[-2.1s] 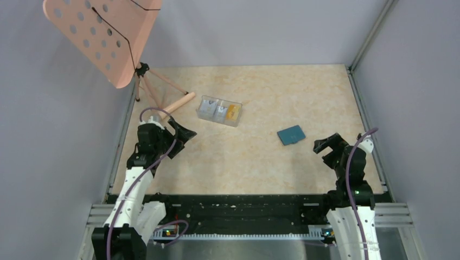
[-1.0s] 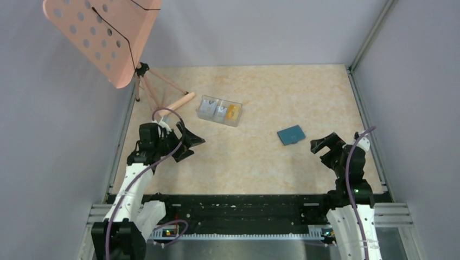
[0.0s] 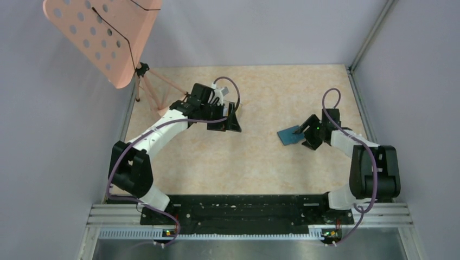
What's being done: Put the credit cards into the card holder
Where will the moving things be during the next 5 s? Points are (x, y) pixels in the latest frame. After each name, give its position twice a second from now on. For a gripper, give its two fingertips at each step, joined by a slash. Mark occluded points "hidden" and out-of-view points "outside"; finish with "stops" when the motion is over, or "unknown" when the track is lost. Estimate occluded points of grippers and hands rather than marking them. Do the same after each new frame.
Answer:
teal card holder: (291, 135) (280, 142) (265, 155) (262, 157) (262, 158) (264, 158) (263, 160) (253, 154) (239, 145) (236, 149) (246, 154)
robot's left gripper: (226, 130)/(240, 130) (227, 133)/(241, 133) (224, 153)/(238, 149) (242, 161)/(252, 156) (253, 167)/(259, 164) (249, 162)/(258, 160) (259, 161)/(260, 161) (245, 146)/(245, 146) (232, 141)/(232, 141) (229, 149)/(229, 149) (243, 154)/(243, 154)
robot's right gripper: (294, 133)/(302, 142) (289, 131)/(289, 131) (269, 147)/(274, 150) (266, 155)/(272, 160) (266, 158)/(266, 158) (270, 158)/(270, 158) (271, 161)/(271, 161) (272, 150)/(279, 156) (272, 149)/(279, 158) (272, 143)/(274, 154) (265, 141)/(265, 154)

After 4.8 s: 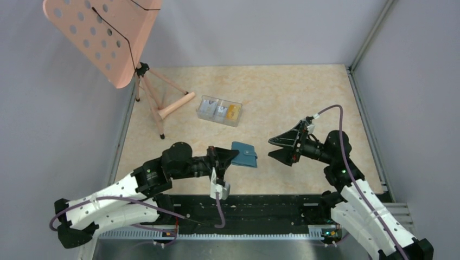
teal card holder: (244, 154) (252, 154) (253, 149) (264, 154) (271, 158) (269, 159) (266, 161) (259, 164) (257, 166) (257, 167) (256, 170)
robot's left gripper: (238, 153)/(238, 153) (247, 153)/(247, 153) (248, 149)/(248, 150) (249, 148)/(260, 171) (250, 162)/(260, 163) (265, 166)/(267, 164) (267, 163)/(267, 163) (256, 171)/(256, 171) (256, 171)/(256, 171) (256, 174)/(256, 174) (254, 175)/(254, 175)
robot's right gripper: (269, 140)/(268, 152) (258, 147)/(257, 159) (255, 153)/(255, 153) (264, 157)/(264, 157) (272, 165)/(273, 165) (269, 163)/(269, 163) (270, 155)/(278, 161) (265, 158)/(279, 163) (258, 167)/(272, 170) (262, 167)/(267, 168) (281, 176)/(286, 177)

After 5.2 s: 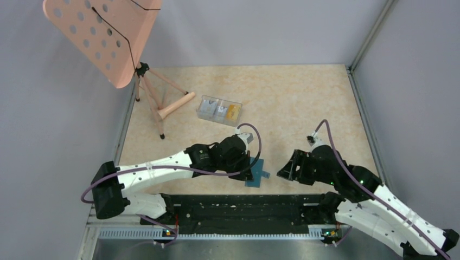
teal card holder: (254, 173) (258, 174) (259, 175) (257, 167) (255, 167) (256, 180) (256, 184) (250, 185) (262, 189) (263, 185) (263, 182)
robot's left gripper: (252, 179)/(252, 179) (256, 180)/(256, 180) (256, 181)/(256, 181) (235, 164)/(254, 170) (229, 148)/(242, 163) (254, 154)/(256, 175) (255, 156)/(254, 178) (254, 164)/(252, 181) (253, 174)/(253, 174) stops
robot's right gripper: (278, 173)/(289, 175) (267, 177)/(274, 179) (269, 175)/(269, 176) (265, 161)/(265, 161) (258, 167)/(258, 167) (255, 174)/(255, 173) (256, 171)/(256, 171) (254, 170)/(254, 170) (256, 167)/(256, 167) (259, 163)/(266, 157) (262, 172)/(265, 167)

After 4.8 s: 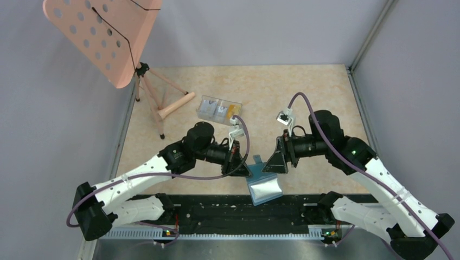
teal card holder: (263, 183) (264, 178) (265, 174) stops
robot's left gripper: (253, 175)/(253, 175) (253, 169)/(254, 174) (234, 157)/(247, 165) (239, 167)/(250, 172) (236, 165)/(246, 171) (240, 169)/(250, 174) (245, 169)/(253, 175) (239, 168)/(249, 173) (238, 167)/(248, 172) (239, 168)/(250, 174) (244, 171)/(250, 174)
robot's right gripper: (261, 169)/(267, 161) (261, 170)/(261, 170) (267, 158)/(267, 158) stops

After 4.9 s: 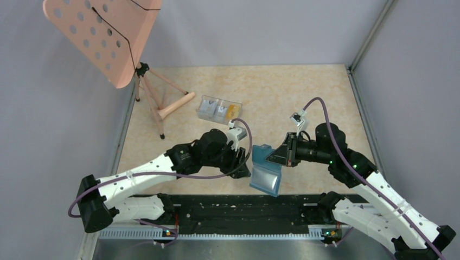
teal card holder: (266, 170) (265, 171) (264, 173) (263, 174) (261, 174) (260, 174) (255, 177) (252, 185) (253, 185) (252, 172) (266, 163)
robot's left gripper: (244, 170)/(250, 174) (249, 169)/(254, 173) (248, 167)/(257, 174) (243, 162)/(254, 169) (245, 156)/(255, 161) (257, 159)/(259, 162) (254, 164)/(254, 164) (255, 174)/(255, 174) (259, 170)/(260, 171) (235, 152)/(248, 156) (227, 154)/(242, 156)
robot's right gripper: (266, 157)/(266, 157) (266, 158)/(266, 158) (265, 160)/(265, 160) (264, 160)/(264, 160) (263, 161)/(263, 161) (262, 160)/(262, 160) (265, 155)/(273, 156) (259, 170)/(267, 167) (258, 178)/(258, 178) (257, 168)/(257, 168) (269, 158)/(269, 159)

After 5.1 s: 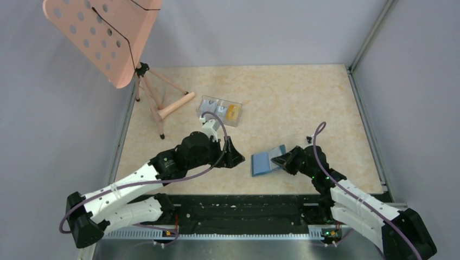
clear plastic box with cards: (219, 111) (219, 111) (219, 111) (219, 111) (219, 111) (219, 111) (220, 114) (222, 121) (223, 129) (224, 133) (224, 133)
robot's left gripper: (229, 157)/(244, 158) (232, 159)/(247, 160) (228, 164)/(245, 163) (223, 145)/(240, 140) (219, 107)/(234, 103) (222, 110)/(236, 107) (227, 117)/(240, 113) (230, 127)/(242, 122) (231, 137)/(244, 131) (228, 132)/(241, 129) (230, 134)/(237, 132)
robot's right gripper: (273, 159)/(273, 159) (275, 162)/(283, 171) (289, 157)/(299, 163) (276, 166)/(276, 166) (278, 171)/(278, 171) (272, 159)/(273, 159) (267, 150)/(268, 151) (260, 144)/(261, 144) (255, 139)/(256, 140) (248, 134)/(252, 136) (245, 135)/(245, 135)

